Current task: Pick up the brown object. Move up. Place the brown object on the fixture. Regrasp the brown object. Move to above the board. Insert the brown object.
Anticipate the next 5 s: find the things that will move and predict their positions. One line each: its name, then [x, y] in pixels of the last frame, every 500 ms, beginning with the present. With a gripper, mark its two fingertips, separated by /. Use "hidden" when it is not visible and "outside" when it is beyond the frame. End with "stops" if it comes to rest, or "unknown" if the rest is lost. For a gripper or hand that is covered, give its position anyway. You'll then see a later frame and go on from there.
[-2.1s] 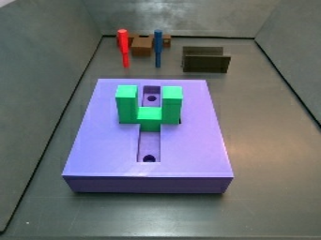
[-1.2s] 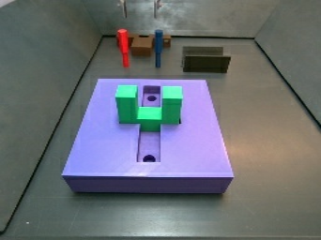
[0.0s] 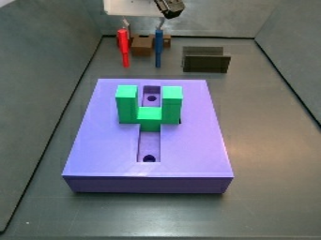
brown T-shaped block: [143, 44] [143, 44] [143, 44] [143, 44] [142, 45] [142, 44] [142, 44] [142, 34] [149, 22] [161, 17] [170, 16]
gripper: [157, 39]/[130, 38] [155, 44]/[128, 42] [156, 51]/[130, 49] [155, 52]/[129, 50] [146, 51]/[135, 50] [145, 51]/[134, 50] [146, 50]/[134, 49] [146, 38]/[134, 37] [153, 28]/[141, 27] [166, 20]/[153, 20] [178, 13]/[164, 14]

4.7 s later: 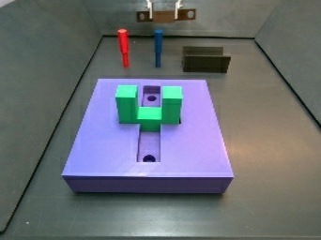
brown T-shaped block: [165, 16] [174, 16] [182, 16] [191, 16] [199, 20] [203, 25] [206, 31] [209, 37] [212, 42] [215, 45] [217, 47]
gripper: [171, 17]/[158, 17] [181, 12]/[168, 13] [189, 11]/[175, 12] [198, 11]/[183, 12] [208, 12]/[193, 13] [211, 11]/[196, 13] [215, 19]/[199, 20] [218, 29]/[203, 29] [223, 39]/[208, 38] [225, 41]/[211, 41] [228, 44]/[213, 44]

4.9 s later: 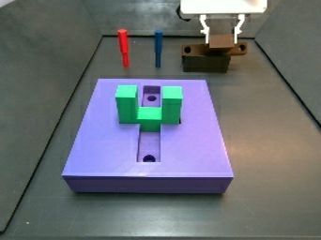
brown T-shaped block: [217, 47] [215, 49] [213, 50] stops
gripper: [228, 44]/[213, 44] [225, 45]/[211, 46] [223, 48]/[208, 48] [233, 45]/[200, 45] [242, 21]/[205, 22] [249, 14]/[210, 15] [252, 13]/[213, 14] [254, 10]/[215, 11] [251, 6]/[214, 9] [248, 8]/[213, 11] [239, 24]/[205, 27]

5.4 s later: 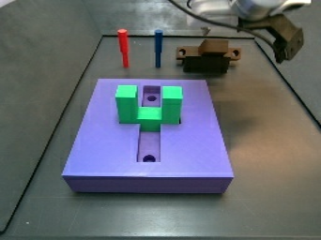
brown T-shaped block: [211, 52] [211, 52] [211, 52] [211, 52] [211, 52] [211, 52] [211, 52] [210, 51] [210, 51] [212, 40] [219, 12]
gripper: [237, 30]/[205, 33] [236, 35]/[204, 36] [230, 35]/[198, 36] [230, 38]/[199, 38] [230, 45]/[199, 45] [228, 50]/[198, 49] [228, 50]/[197, 49] [220, 50]/[206, 49] [220, 49]/[206, 49] [220, 50]/[206, 50] [229, 16]/[214, 16]

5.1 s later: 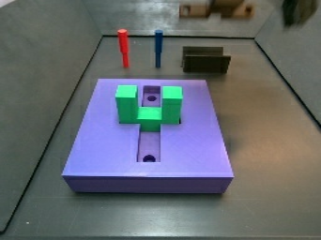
brown T-shaped block: [220, 6] hidden hidden hidden hidden hidden [178, 0] [172, 7] [171, 33] [170, 47] [170, 61]
gripper: [231, 5]/[215, 4] outside outside outside outside outside outside outside [183, 6]/outside [177, 16]/[161, 9] [170, 39]/[164, 31]

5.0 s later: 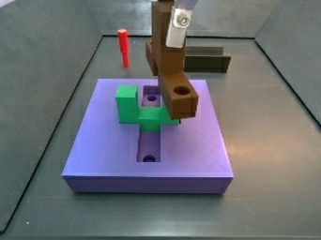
brown T-shaped block: [170, 61] [166, 63] [157, 65] [144, 73] [143, 82] [149, 88] [152, 93] [150, 97] [149, 102] [147, 105] [145, 110]
gripper: [170, 39]/[164, 31] [162, 36]/[160, 25] [155, 43]/[155, 32] [142, 49]/[145, 37] [142, 60]/[144, 47] [150, 64]/[151, 51] [151, 69]/[153, 56] [152, 78]/[153, 64] [148, 79]/[150, 66] [148, 84]/[149, 71] [146, 88]/[148, 74]

